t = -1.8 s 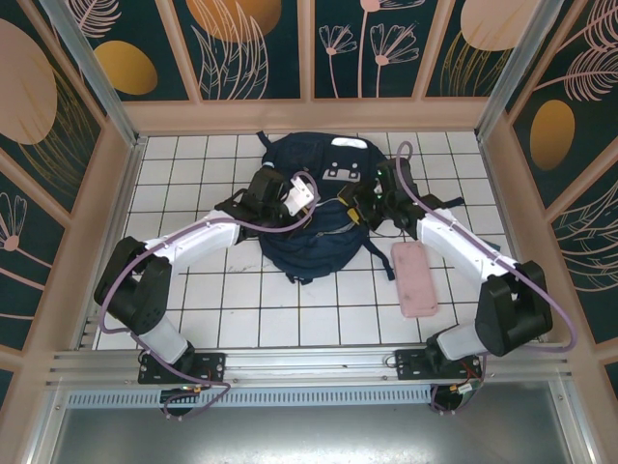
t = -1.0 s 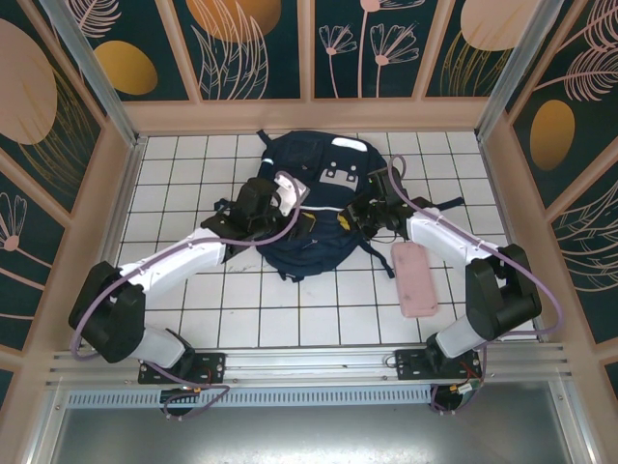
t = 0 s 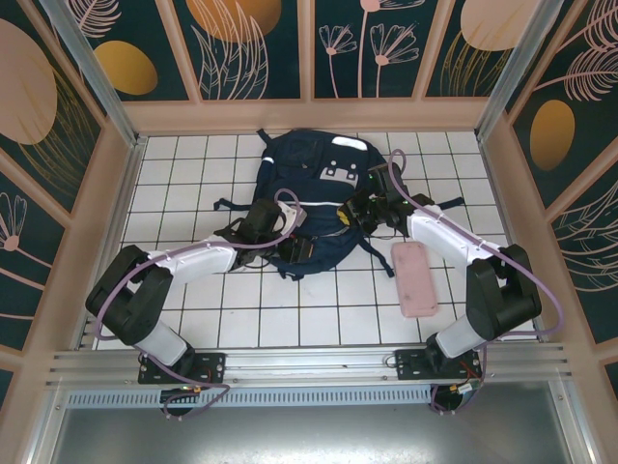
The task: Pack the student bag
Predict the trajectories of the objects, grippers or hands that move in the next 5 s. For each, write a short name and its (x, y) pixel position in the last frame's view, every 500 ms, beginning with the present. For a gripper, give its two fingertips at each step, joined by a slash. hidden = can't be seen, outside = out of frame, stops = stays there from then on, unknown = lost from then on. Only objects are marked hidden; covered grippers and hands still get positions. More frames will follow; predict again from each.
navy blue backpack: (316, 200) (316, 199) (316, 199) (317, 199) (318, 199) (318, 199) (318, 199) (318, 198) (308, 200) (292, 202) (287, 202)
pink pencil case: (414, 279) (414, 279) (414, 279) (414, 279) (414, 279) (414, 279) (414, 279) (414, 279) (414, 279) (407, 279) (382, 278)
left gripper: (314, 244)/(310, 258) (309, 242)/(307, 247) (291, 237)/(290, 242) (273, 232)/(272, 237) (270, 217)/(269, 231) (309, 215)/(303, 230) (319, 215)/(315, 222) (315, 206)/(312, 211) (296, 202)/(293, 207) (281, 199)/(278, 204) (278, 205)/(275, 210)
right gripper: (338, 212)/(344, 222) (338, 212)/(344, 222) (341, 210)/(346, 220) (343, 209)/(348, 217) (345, 207)/(350, 214) (343, 201)/(348, 209) (343, 200)/(348, 208) (355, 193)/(362, 207) (387, 222)/(402, 241) (388, 243)/(410, 265) (364, 248)/(392, 268)

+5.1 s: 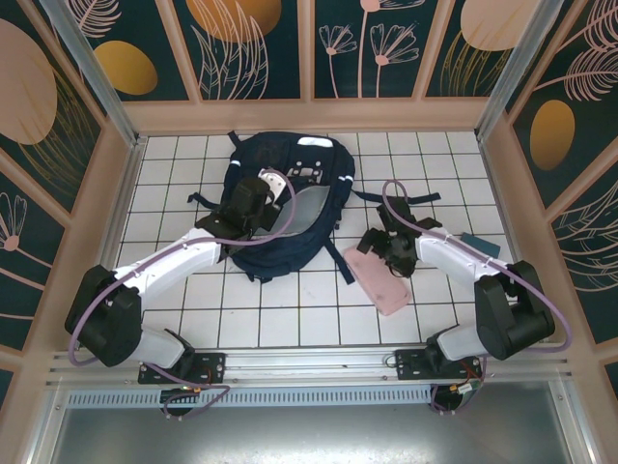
pink pencil case: (377, 278) (365, 280) (360, 280) (364, 271) (369, 266) (374, 261) (376, 258) (373, 254) (376, 250) (380, 246) (389, 223)
left gripper: (278, 207)/(275, 212) (296, 211)/(291, 227) (308, 207)/(308, 227) (329, 234)/(329, 254) (345, 240)/(345, 257) (359, 239)/(359, 252) (367, 237)/(367, 248) (364, 235)/(364, 246) (364, 236)/(364, 248) (365, 239)/(364, 251) (346, 183)/(346, 206)
right gripper: (358, 248)/(388, 268) (349, 269)/(384, 294) (351, 274)/(380, 289) (361, 264)/(384, 282) (370, 257)/(390, 277) (378, 252)/(395, 273) (381, 248)/(397, 268) (377, 245)/(392, 264) (375, 243)/(390, 259) (377, 242)/(389, 255) (384, 222)/(395, 236)

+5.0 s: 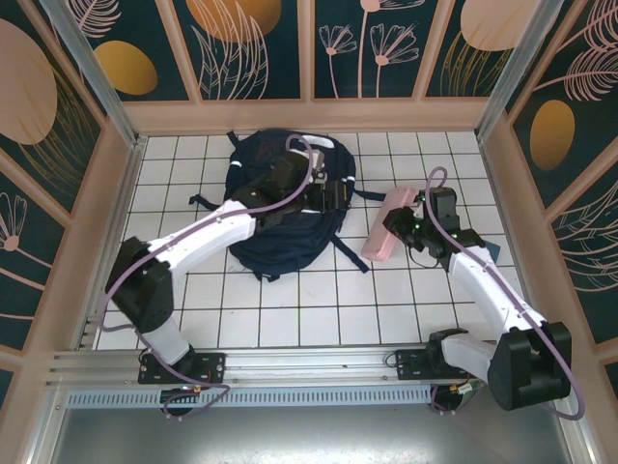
navy blue backpack: (288, 201) (288, 201) (286, 195) (284, 189) (284, 189) (284, 189) (283, 188) (283, 187) (285, 188) (290, 192) (294, 195)
pink pencil case: (389, 223) (384, 224) (383, 224) (381, 224) (380, 222) (379, 222) (378, 222) (368, 223) hidden hidden hidden
left gripper: (346, 183)/(346, 206) (323, 221)/(312, 239) (316, 224)/(305, 238) (312, 224)/(301, 236) (317, 221)/(303, 234) (318, 221)/(302, 232) (311, 221)/(301, 229) (299, 211)/(293, 216) (297, 197)/(292, 201) (303, 184)/(299, 189) (310, 172)/(306, 176)
right gripper: (384, 222)/(395, 236) (380, 223)/(391, 237) (379, 223)/(390, 237) (379, 223)/(389, 236) (378, 221)/(388, 235) (376, 221)/(387, 235) (375, 221)/(386, 235) (367, 222)/(377, 235) (349, 214)/(359, 228) (329, 200)/(338, 214) (308, 186)/(317, 200)

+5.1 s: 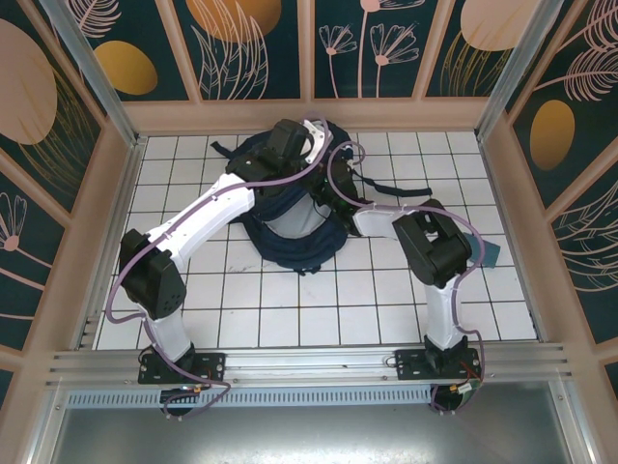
left gripper: (311, 169)/(307, 174) (321, 169)/(316, 179) (332, 169)/(326, 185) (342, 169)/(335, 190) (267, 188)/(272, 207) (258, 194)/(265, 209) (265, 191)/(269, 201) (265, 190)/(269, 198) (268, 182)/(271, 189) stops
right gripper: (304, 184)/(313, 197) (319, 192)/(330, 210) (333, 200)/(348, 222) (348, 209)/(365, 235) (320, 217)/(337, 240) (315, 212)/(331, 232) (321, 208)/(335, 227) (323, 207)/(333, 223) (318, 203)/(315, 222) (301, 209)/(299, 228) (285, 214)/(282, 234)

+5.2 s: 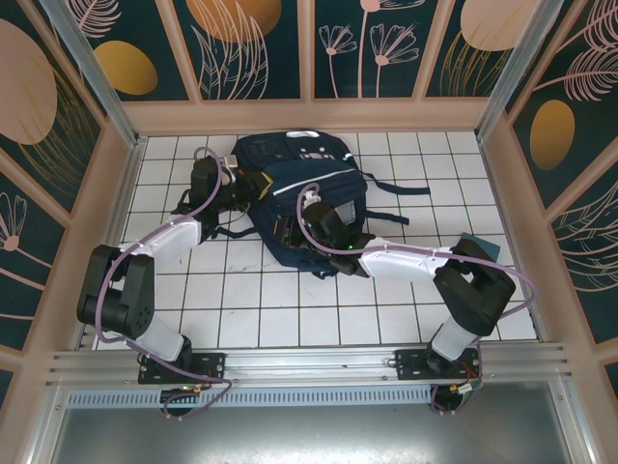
navy blue backpack: (304, 199) (306, 199) (307, 197) (303, 198) (290, 203) (279, 207) stops
left gripper: (268, 178)/(271, 184) (272, 181)/(275, 187) (273, 185)/(275, 191) (267, 191)/(270, 197) (254, 209)/(258, 216) (245, 226)/(250, 233) (251, 230)/(250, 238) (252, 238)/(249, 245) (250, 241)/(248, 247) stops
right gripper: (278, 217)/(275, 237) (293, 229)/(293, 242) (322, 236)/(323, 249) (343, 230)/(344, 241) (320, 233)/(322, 245) (299, 234)/(302, 248) (294, 235)/(298, 250) (299, 240)/(302, 251) (320, 235)/(323, 244) (329, 215)/(330, 224) (341, 190)/(342, 199)

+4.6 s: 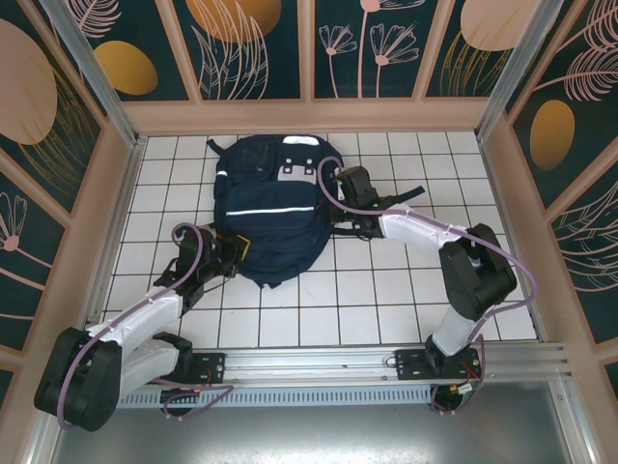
left gripper: (249, 241)/(247, 247) (247, 241)/(245, 247) (246, 232)/(248, 241) (245, 223)/(250, 234) (244, 214)/(252, 227) (245, 214)/(252, 227) (246, 213)/(253, 227) (249, 207)/(256, 222) (260, 197)/(266, 212) (284, 182)/(288, 197) (285, 182)/(289, 198)
right gripper: (329, 211)/(330, 219) (344, 185)/(345, 193) (332, 190)/(334, 201) (320, 195)/(323, 209) (308, 200)/(313, 217) (302, 214)/(308, 229) (303, 230)/(308, 243) (308, 218)/(313, 233) (307, 223)/(312, 236) (309, 230)/(314, 242) (310, 222)/(313, 236)

